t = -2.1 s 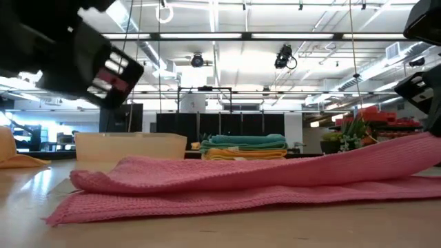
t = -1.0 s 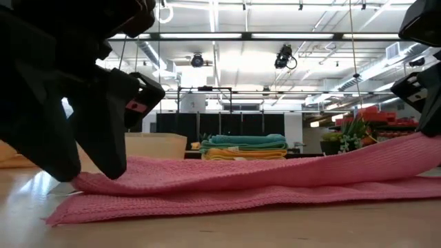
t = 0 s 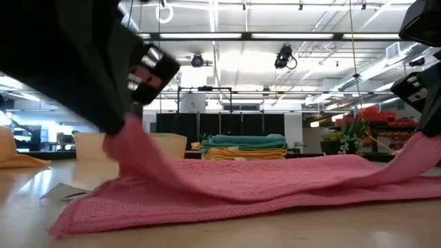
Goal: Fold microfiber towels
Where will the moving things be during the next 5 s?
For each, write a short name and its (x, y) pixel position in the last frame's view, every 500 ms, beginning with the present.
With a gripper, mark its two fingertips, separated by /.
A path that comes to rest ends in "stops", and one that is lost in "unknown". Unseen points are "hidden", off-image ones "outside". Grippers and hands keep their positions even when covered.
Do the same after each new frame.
pink microfiber towel: (254, 182) (226, 182) (232, 188) (238, 192) (241, 193) (242, 192) (255, 193) (272, 194) (286, 195) (322, 198) (329, 198)
robot's left gripper: (120, 136)/(119, 135) (86, 97)/(81, 96) (111, 120)/(79, 111) (165, 150)/(133, 144) (170, 185)/(159, 185) (191, 150)/(184, 149) (173, 188)/(170, 188) (232, 83)/(232, 82) (244, 166)/(244, 166) (225, 167)/(223, 166) (275, 112)/(274, 109)
robot's right gripper: (425, 134)/(424, 134) (423, 134)/(422, 134) (413, 136)/(412, 137) (427, 140)/(426, 141) (432, 96)/(410, 112) (427, 171)/(426, 171) (363, 174)/(363, 174) (337, 101)/(337, 101) (356, 162)/(356, 162) (389, 179)/(389, 179) (408, 134)/(407, 134)

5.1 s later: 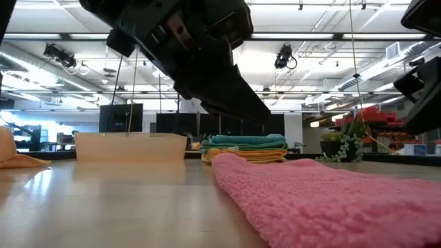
pink microfiber towel: (329, 198) (329, 198) (329, 199) (328, 200) (324, 200) (321, 200) (318, 200) (290, 194) (273, 190) stops
robot's left gripper: (269, 118)/(268, 115) (239, 156)/(238, 158) (232, 169)/(232, 169) (229, 173)/(229, 173) (222, 175)/(222, 175) (227, 118)/(226, 117) (211, 173)/(210, 173) (223, 160)/(223, 161) (227, 100)/(226, 100) (159, 104)/(142, 102) (163, 155)/(98, 172)
robot's right gripper: (406, 131)/(405, 131) (376, 112)/(376, 112) (303, 147)/(303, 147) (304, 161)/(304, 161) (307, 166)/(307, 166) (306, 149)/(306, 149) (287, 170)/(287, 170) (290, 168)/(290, 168) (299, 110)/(299, 110) (393, 60)/(388, 62) outside/(374, 140)

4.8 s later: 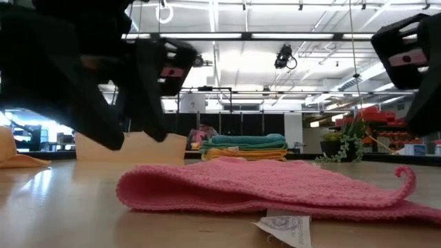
pink microfiber towel: (270, 189) (270, 189) (275, 190) (283, 191) (281, 177) (282, 111) (280, 134) (273, 156) (269, 159) stops
robot's left gripper: (157, 141)/(116, 148) (163, 188)/(82, 218) (164, 200)/(100, 224) (168, 207)/(144, 215) (141, 208)/(137, 209) (144, 7)/(143, 5) (197, 91)/(195, 89) (216, 118)/(216, 117) (211, 136)/(211, 131) (210, 108)/(209, 100) (211, 145)/(211, 145)
robot's right gripper: outside/(409, 124) (438, 184)/(350, 160) outside/(384, 203) outside/(398, 213) (404, 207)/(401, 206) outside (315, 112)/(315, 112) (291, 132)/(291, 132) (285, 140)/(285, 140) stops

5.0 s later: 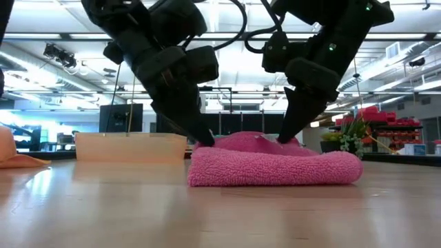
pink microfiber towel: (270, 162) (271, 166) (271, 167) (276, 169) stops
robot's left gripper: (211, 145)/(211, 145) (208, 156)/(208, 156) (216, 153)/(216, 153) (216, 143)/(215, 142) (212, 151)/(212, 151) (216, 151)/(215, 151) (208, 180)/(208, 180) (234, 107)/(233, 104) (229, 159)/(229, 159) (223, 128)/(225, 125) (182, 106)/(194, 89)
robot's right gripper: (284, 141)/(284, 141) (285, 121)/(289, 121) (282, 123)/(283, 124) (316, 164)/(315, 164) (312, 141)/(312, 141) (283, 159)/(283, 159) (292, 168)/(292, 168) (285, 137)/(286, 137) (332, 161)/(332, 161) (328, 128)/(327, 129) (337, 96)/(338, 111)

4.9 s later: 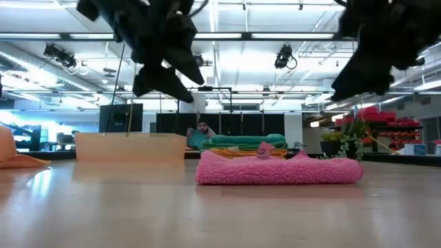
pink microfiber towel: (277, 169) (277, 169) (277, 169) (277, 168) (278, 167) (274, 155) (260, 124) (246, 118) (241, 121) (241, 127) (242, 132)
robot's left gripper: (192, 102)/(201, 85) (177, 143)/(197, 117) (193, 172)/(216, 151) (207, 183)/(231, 165) (213, 186)/(223, 180) (229, 156)/(229, 155) (237, 92)/(238, 92) (234, 89)/(235, 88) (225, 118)/(226, 117) (221, 115)/(230, 112) (218, 114)/(225, 112)
robot's right gripper: (334, 88)/(333, 99) (337, 129)/(348, 150) (320, 150)/(335, 170) (285, 158)/(302, 176) (284, 171)/(293, 178) (281, 142)/(281, 142) (272, 92)/(272, 92) (263, 93)/(263, 93) (256, 116)/(256, 116) (258, 119)/(261, 121) (258, 107)/(268, 113)

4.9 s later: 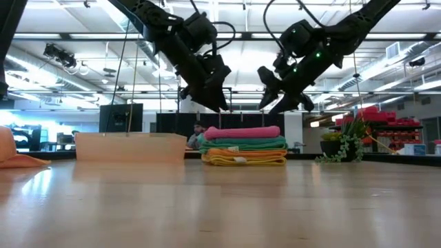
orange microfiber towel: (11, 153) (11, 153) (11, 153) (11, 153) (11, 153) (11, 153) (11, 153) (27, 153) (110, 152) (192, 152) (238, 157)
robot's left gripper: (220, 111)/(228, 109) (215, 133)/(216, 133) (215, 110)/(219, 109) (180, 109)/(180, 106) (47, 97)/(28, 88) outside outside outside outside outside (60, 89)/(59, 89)
robot's right gripper: (259, 109)/(269, 115) (263, 137)/(264, 138) (260, 109)/(260, 109) (253, 89)/(253, 89) (271, 63)/(272, 63) (285, 53)/(285, 54) (287, 50)/(287, 51) (287, 50)/(287, 51) (296, 53)/(296, 54) (348, 73)/(348, 74) (287, 77)/(288, 81)

